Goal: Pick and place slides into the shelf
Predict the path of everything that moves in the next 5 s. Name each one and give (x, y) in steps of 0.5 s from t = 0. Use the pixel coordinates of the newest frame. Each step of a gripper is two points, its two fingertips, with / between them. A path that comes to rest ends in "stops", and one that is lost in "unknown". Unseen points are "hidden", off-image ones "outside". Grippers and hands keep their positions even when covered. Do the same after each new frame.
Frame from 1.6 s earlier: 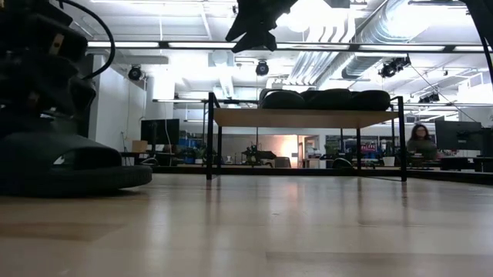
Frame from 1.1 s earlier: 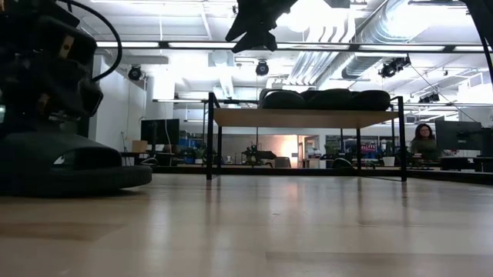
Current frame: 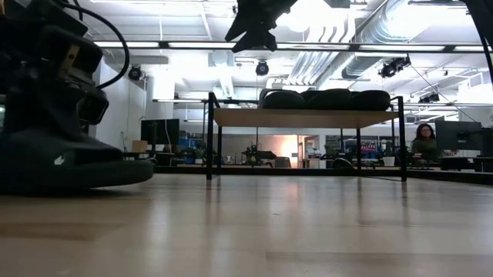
black slide sandal: (65, 162) (82, 110) (109, 54) (139, 12) (141, 4) (132, 2) (133, 2) (134, 1) (137, 1) (145, 3) (153, 4)
robot's left gripper: (77, 145)/(78, 144) (95, 105)/(96, 104) (136, 15)/(136, 14) outside outside outside outside outside outside outside outside
robot's right gripper: (226, 39)/(232, 50) (224, 34)/(227, 43) outside/(213, 5) outside outside outside outside outside outside outside outside

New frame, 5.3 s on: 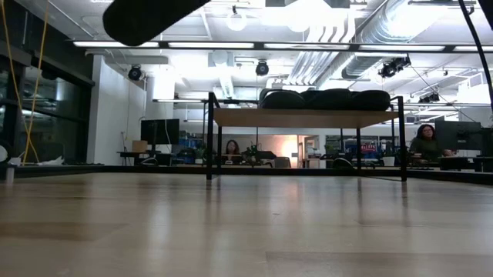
black slide sandal: (158, 5) (167, 6) (176, 7) (190, 9) (222, 18) (235, 32) (243, 47) (249, 65) (244, 79) (241, 84) (244, 87)
robot's right gripper: outside outside outside outside outside (262, 13)/(262, 13) (254, 39)/(254, 39) (262, 45)/(262, 45) (257, 63)/(257, 63) (253, 70)/(253, 70) (262, 72)/(262, 72)

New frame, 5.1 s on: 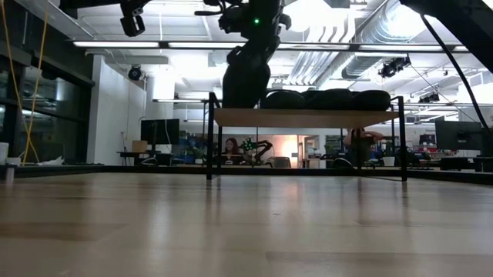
black slide sandal: (246, 87) (234, 94) (235, 95) stops
robot's right gripper: (261, 72)/(261, 72) (247, 84)/(247, 84) (249, 88)/(249, 88) (249, 90)/(249, 90) (247, 95)/(247, 95) (246, 93)/(246, 93) (244, 94)/(247, 92) (235, 74)/(241, 70) (216, 48)/(223, 51) outside outside

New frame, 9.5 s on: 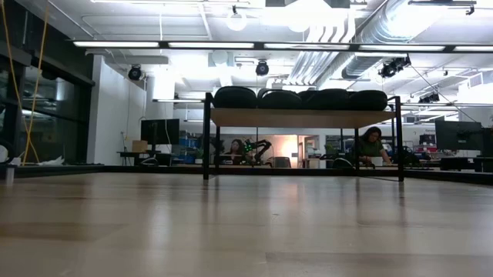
robot's left gripper: outside outside outside outside outside outside outside (120, 8)/outside (126, 25)/(118, 5) (130, 47)/(123, 28) (132, 60)/(126, 42)
robot's right gripper: outside outside outside outside outside outside outside outside outside outside outside/(384, 5)

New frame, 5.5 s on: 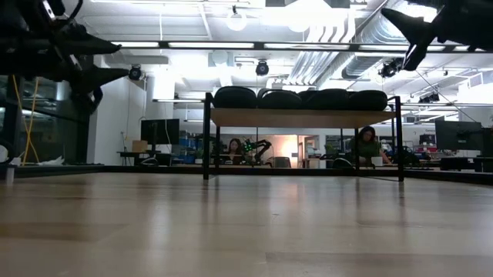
robot's left gripper: (129, 72)/(122, 52) (128, 72)/(122, 53) (122, 59)/(107, 44) stops
robot's right gripper: outside/(382, 9) (383, 12)/(376, 26) (383, 44)/(375, 54) (391, 78)/(381, 86) (402, 113)/(391, 117) stops

